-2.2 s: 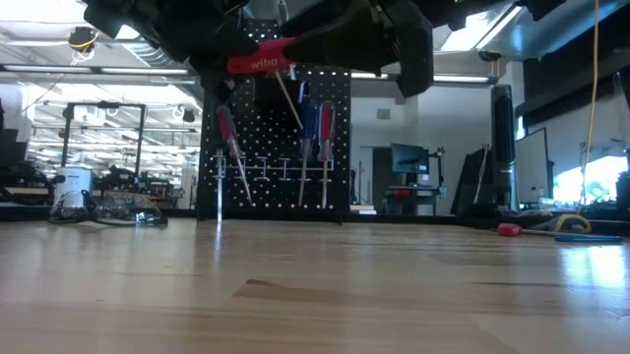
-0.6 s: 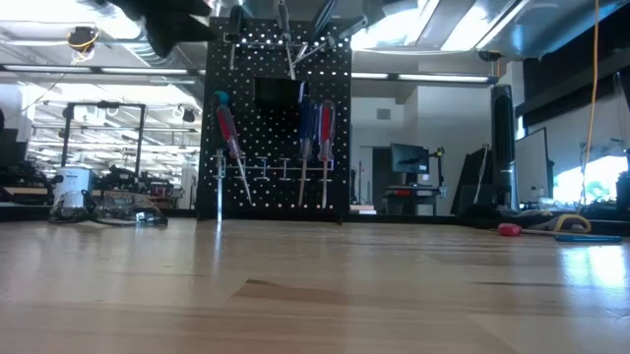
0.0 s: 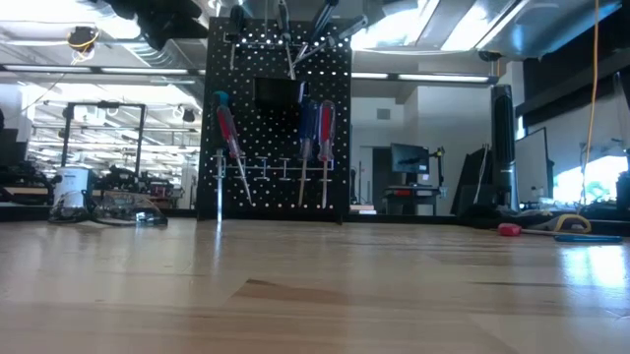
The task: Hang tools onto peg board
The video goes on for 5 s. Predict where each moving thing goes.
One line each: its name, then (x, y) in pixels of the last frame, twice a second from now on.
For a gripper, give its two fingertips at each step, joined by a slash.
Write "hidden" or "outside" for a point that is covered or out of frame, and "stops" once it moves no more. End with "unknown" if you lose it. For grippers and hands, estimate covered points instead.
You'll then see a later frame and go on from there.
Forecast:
red Wiha T-handle hex key: (266, 3) (270, 19) (273, 23) (275, 24) (276, 28) (274, 36) (273, 39) stops
robot's left gripper: (206, 34)/(199, 17) (209, 27)/(202, 12) stops
robot's right gripper: outside (274, 11)/(278, 14) (275, 11)/(279, 14) (280, 9)/(284, 12) (279, 17)/(283, 20) (276, 18)/(282, 22) (275, 19)/(283, 24) (276, 21)/(285, 26) (281, 27)/(290, 29) (283, 27)/(293, 29) (279, 23)/(288, 25)

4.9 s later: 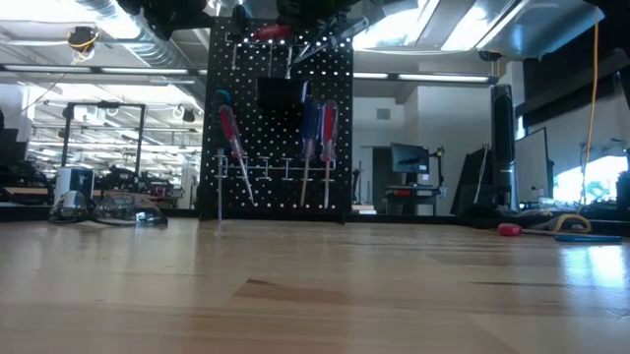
robot's right gripper: (279, 23)/(288, 25) (278, 14)/(287, 15) (268, 1)/(277, 1) (264, 27)/(264, 27) (270, 24)/(271, 24) (273, 28)/(273, 28) (271, 28)/(272, 28) outside outside (454, 79)/(454, 78) (526, 191)/(525, 184)

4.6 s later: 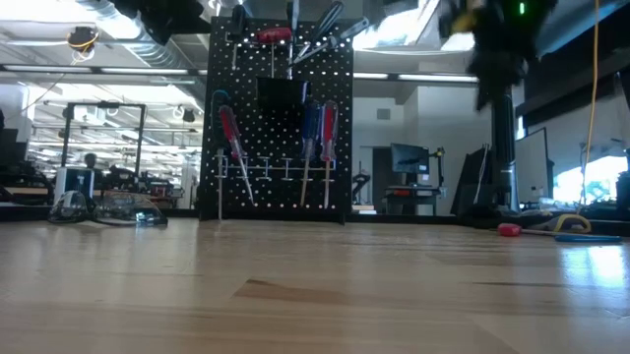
red T-handle hex key: (522, 231) (522, 231) (522, 231) (521, 231) (506, 221) (444, 165) (352, 67) (293, 8) (276, 11) (270, 21) (273, 26)
robot's right gripper: (473, 107)/(474, 107) (531, 205)/(529, 200) (529, 224)/(528, 220) (530, 239)/(530, 237) (524, 235)/(524, 235) (453, 179)/(453, 179) (343, 64)/(343, 64) outside (267, 3)/(267, 3) (269, 26)/(269, 26) (275, 33)/(276, 33)

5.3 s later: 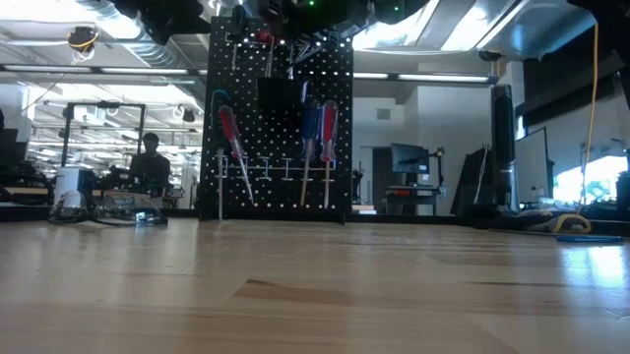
red T-handle hex key: (273, 25) (262, 10) (257, 9) (251, 9) (248, 9) (251, 9) (265, 16) (269, 35) (270, 36) (275, 35) (290, 28)
robot's left gripper: (209, 29)/(201, 14) (209, 27)/(203, 12) outside outside outside outside (196, 4)/(203, 2) stops
robot's right gripper: (273, 32)/(273, 32) (260, 11)/(260, 11) outside outside outside outside (265, 20)/(265, 20) (271, 35)/(271, 36) (274, 38)/(274, 38) (276, 32)/(276, 33) (254, 11)/(254, 11)

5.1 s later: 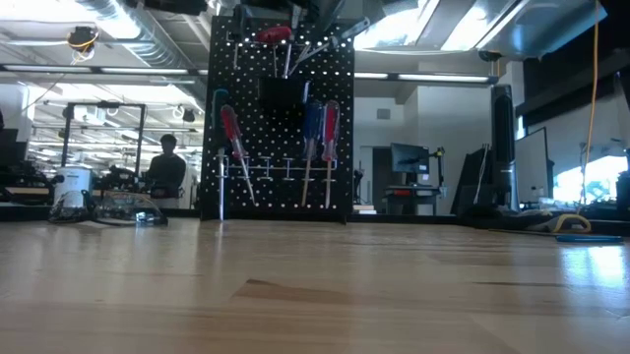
robot's left gripper: (197, 9)/(204, 6) (217, 3)/outside outside outside outside outside outside outside outside (196, 2)/outside (189, 6)/outside
robot's right gripper: outside/(244, 0) outside outside outside outside outside outside outside outside (235, 0)/(235, 0) (270, 48)/(270, 48)

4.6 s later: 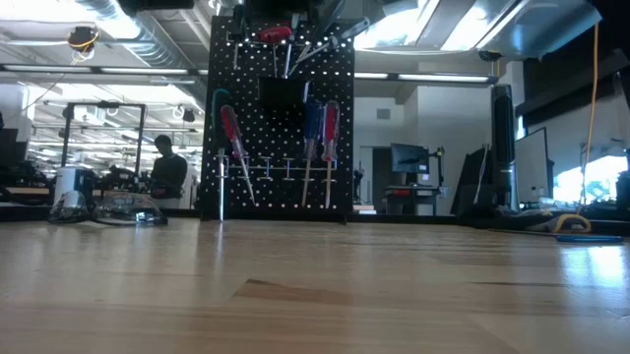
red T-handle hex key: (293, 24) (281, 28) (277, 35) (278, 38) (280, 36) (283, 33) (282, 36) (278, 38) stops
robot's left gripper: (192, 4)/outside (189, 6)/outside (189, 5)/outside (189, 5)/outside (189, 6)/outside (189, 6)/outside (193, 10)/(194, 2) (193, 10)/(195, 2) (190, 21)/(191, 14) (188, 25)/(190, 17) (187, 28)/(188, 21)
robot's right gripper: (244, 13)/(244, 13) (273, 56)/(273, 56) (279, 60)/(279, 60) (275, 73)/(277, 74) (271, 68)/(283, 71) (274, 60)/(286, 61) (276, 69)/(289, 71) (275, 56)/(287, 58) (303, 23)/(314, 24) (446, 85)/(451, 80) (524, 185)/(534, 182)

